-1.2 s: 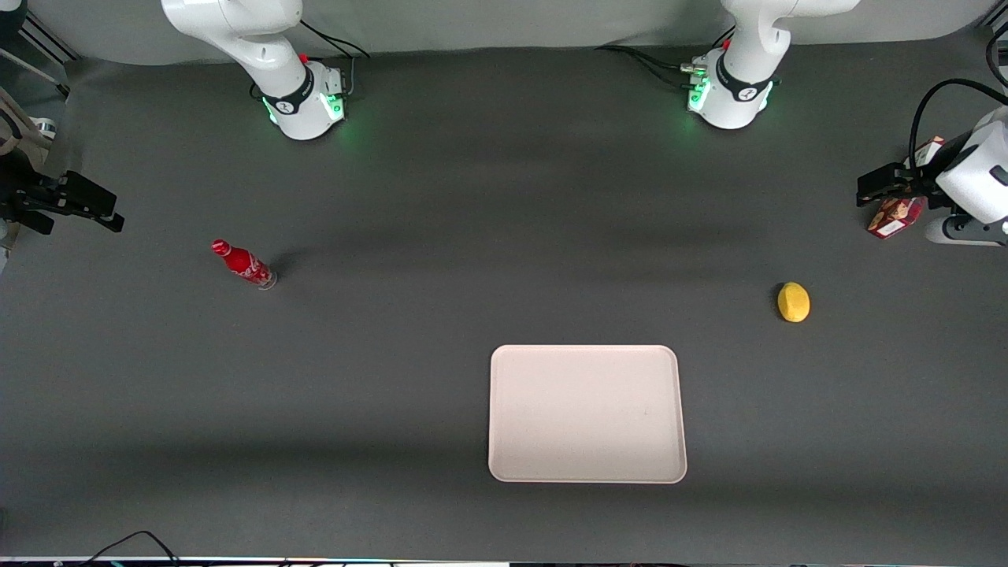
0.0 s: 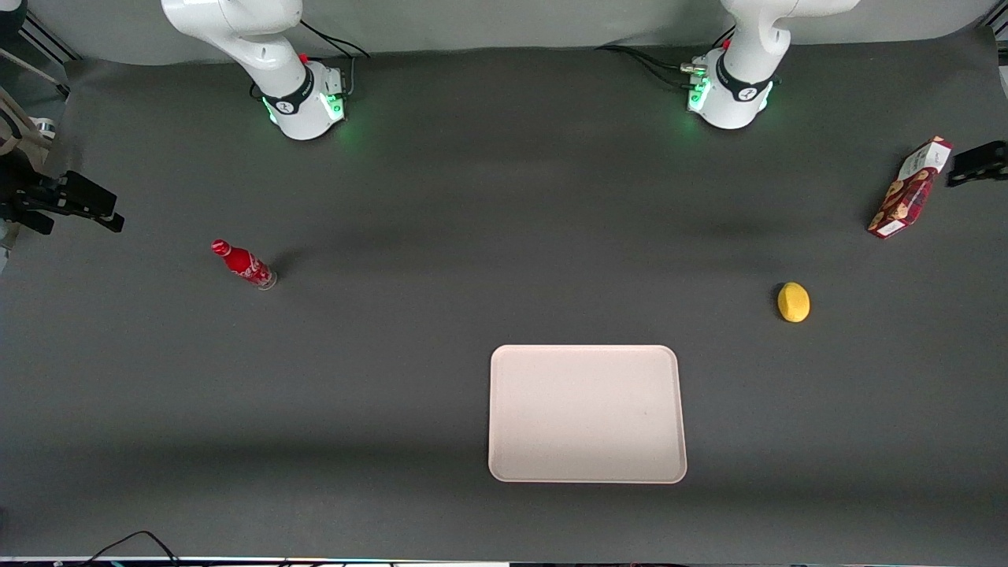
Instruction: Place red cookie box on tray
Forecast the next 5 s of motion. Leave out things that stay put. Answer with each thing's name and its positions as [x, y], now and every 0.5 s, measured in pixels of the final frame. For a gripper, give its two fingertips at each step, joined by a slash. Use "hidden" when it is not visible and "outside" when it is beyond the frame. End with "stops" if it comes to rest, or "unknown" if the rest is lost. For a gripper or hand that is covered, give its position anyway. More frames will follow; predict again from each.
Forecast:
red cookie box: [909, 187] [909, 187] [909, 187] [909, 187] [906, 189] [934, 196] [964, 218] [910, 257] [765, 326] [700, 386] [689, 395]
gripper: [951, 181]/outside [1004, 165]/outside [928, 165]/[969, 185] [899, 176]/[936, 198] [894, 185]/[910, 196] [923, 199]/[926, 201] [997, 211]/[1001, 214] [901, 265]/[907, 267] [756, 335]/[761, 335] [684, 404]/[689, 404] [662, 413]/[667, 413]

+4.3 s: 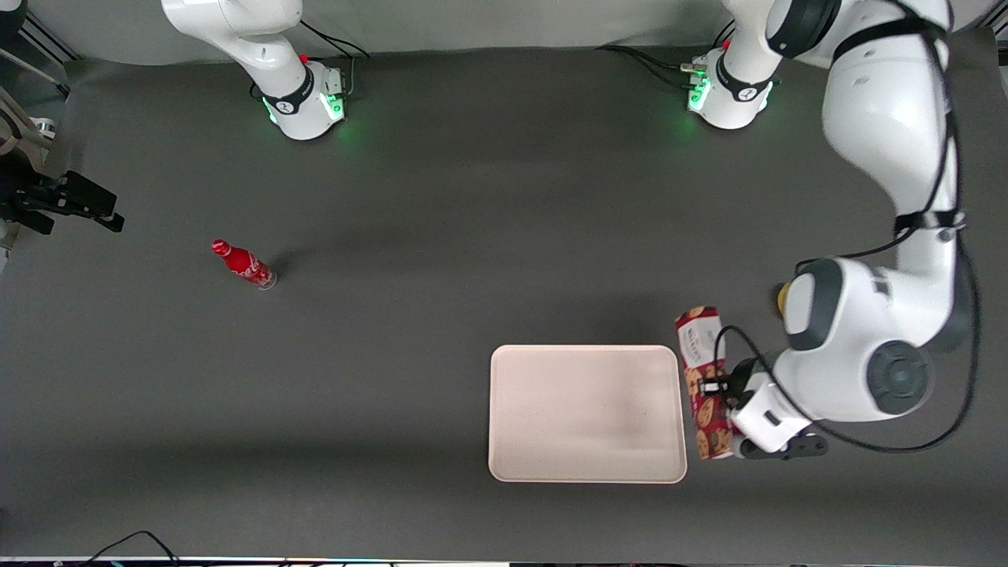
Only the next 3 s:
red cookie box: [704, 383] [693, 392] [683, 401] [673, 409] stops
gripper: [706, 387]/[711, 387] [662, 410]/[667, 409] [667, 414]/[671, 414] [658, 406]/[693, 406] [699, 368]/[752, 367] [821, 269]/[888, 272] [872, 173]/[936, 177]

